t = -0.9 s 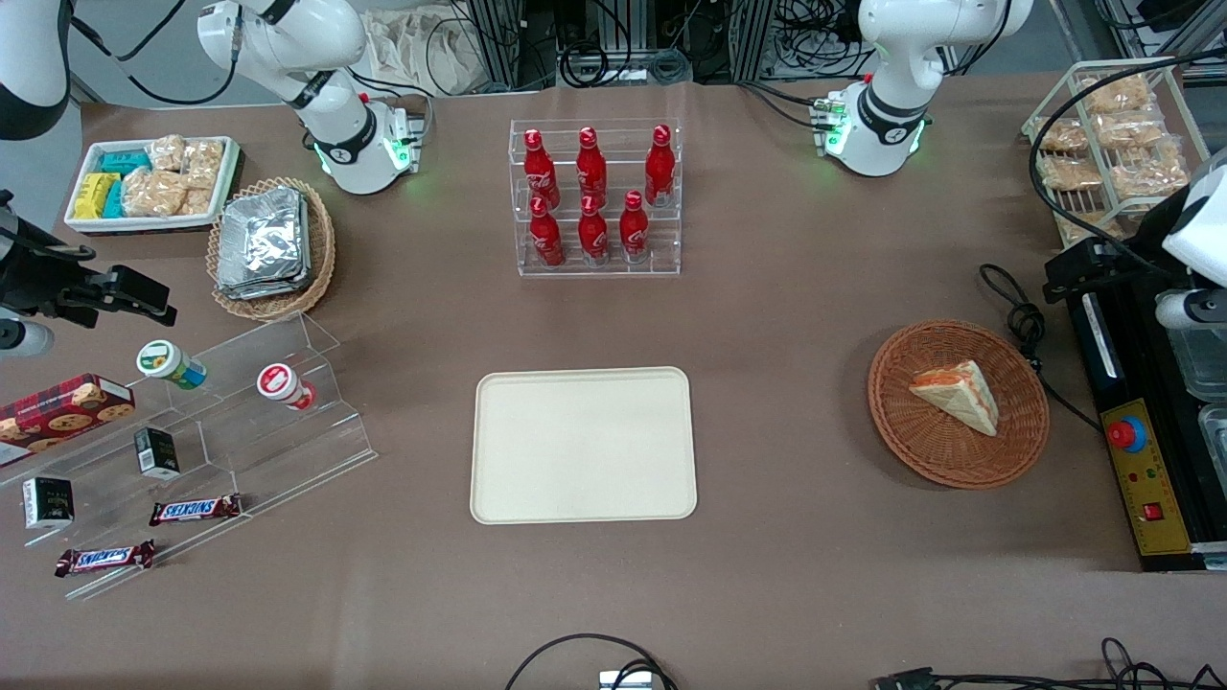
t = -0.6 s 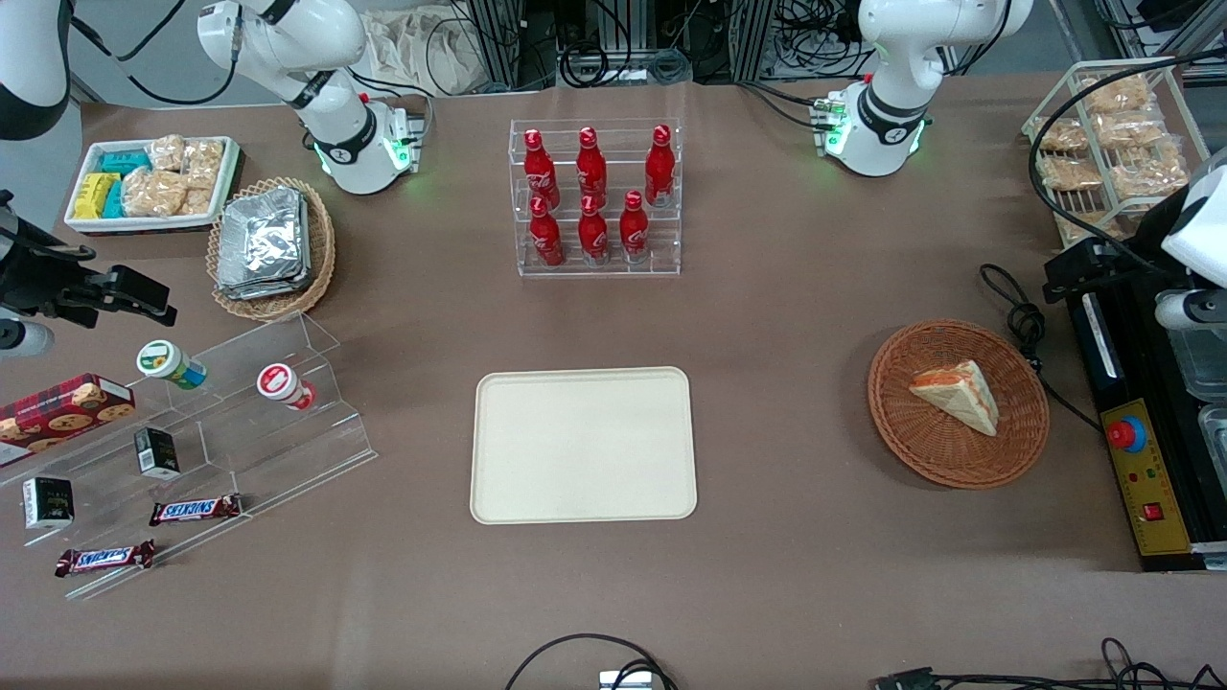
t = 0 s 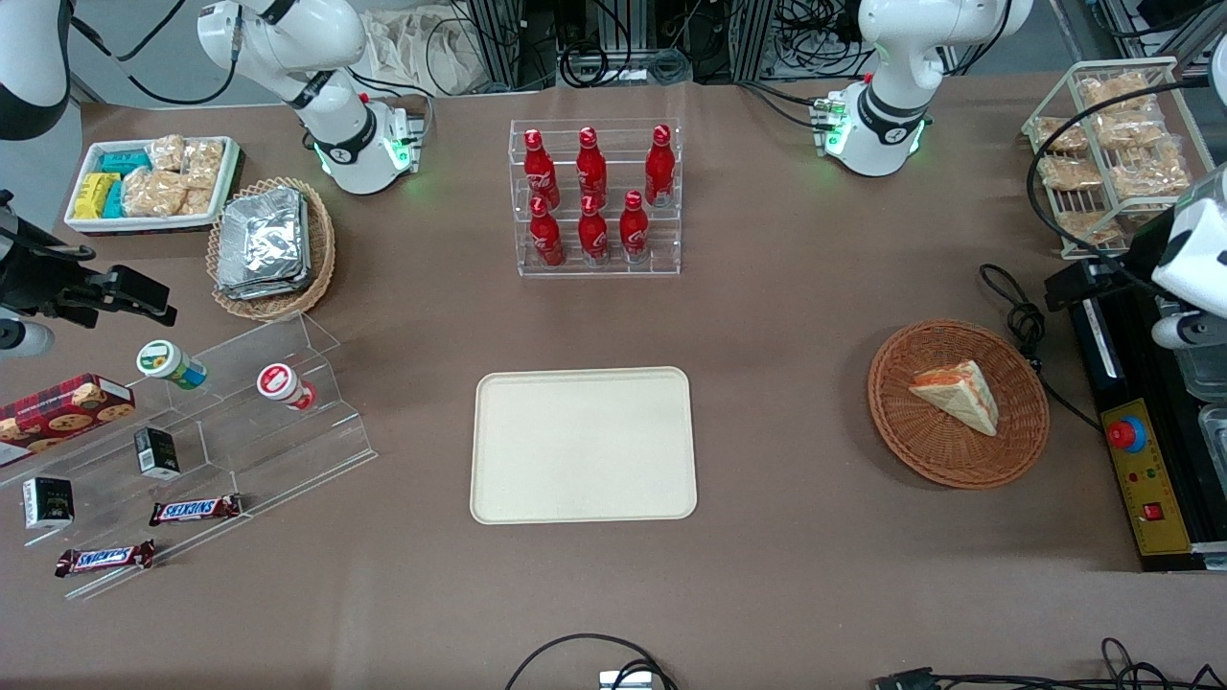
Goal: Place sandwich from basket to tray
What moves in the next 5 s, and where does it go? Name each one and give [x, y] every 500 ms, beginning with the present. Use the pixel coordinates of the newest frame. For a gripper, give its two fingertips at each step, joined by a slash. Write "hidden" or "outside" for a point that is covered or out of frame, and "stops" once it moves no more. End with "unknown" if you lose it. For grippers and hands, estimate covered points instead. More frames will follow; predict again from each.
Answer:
triangular sandwich: [960, 395] [960, 395] [960, 395] [960, 395] [960, 395] [960, 395] [960, 395] [960, 396] [919, 393] [858, 386] [798, 380]
gripper: [1052, 303]/[1132, 291] [1032, 348]/[1095, 324] [994, 373]/[1042, 344] [992, 387]/[1029, 353] [974, 400]/[1004, 363] [955, 401]/[983, 365] [951, 399]/[972, 372] [955, 394]/[966, 381] [941, 376]/[951, 371] [875, 362]/[888, 360] [793, 348]/[807, 348]

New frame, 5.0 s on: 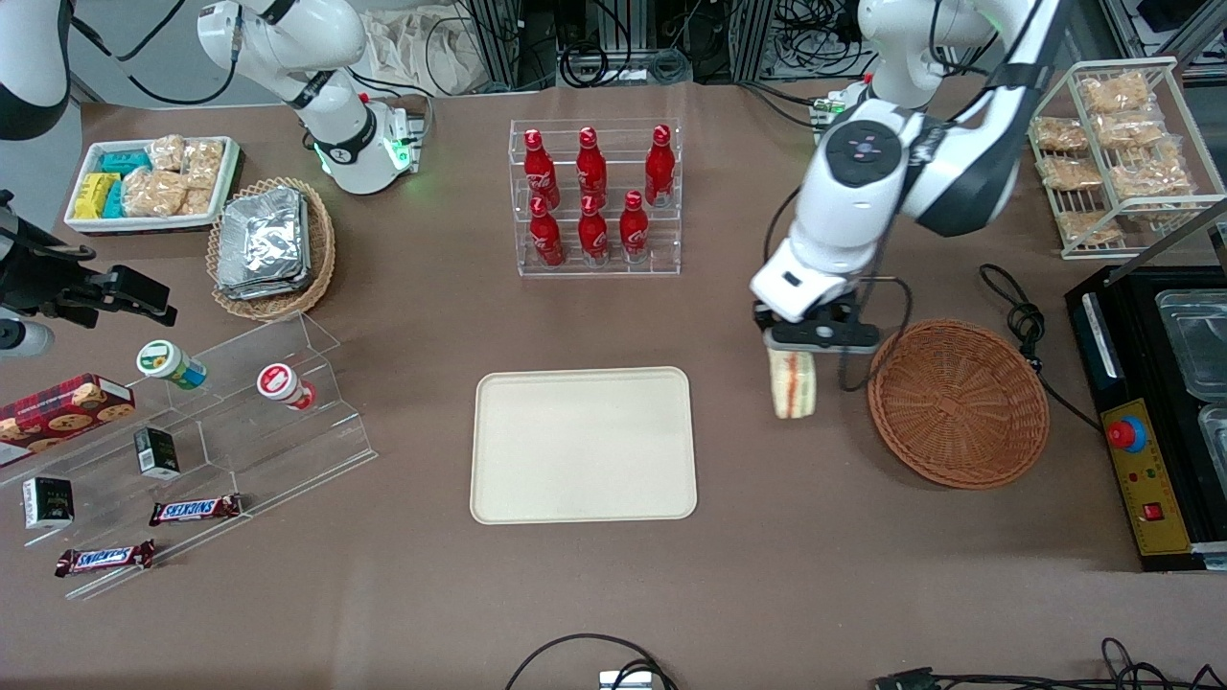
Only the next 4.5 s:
triangular sandwich: [792, 380] [707, 401] [660, 429] stops
gripper: [784, 348]/[797, 348] [701, 371]/[714, 374] [658, 400]/[670, 402] [652, 408]/[663, 410] [648, 410]/[662, 412] [628, 421]/[677, 416] [682, 431]/[741, 417] [818, 417]/[887, 396] [902, 376]/[979, 364] [1009, 324]/[1093, 318]

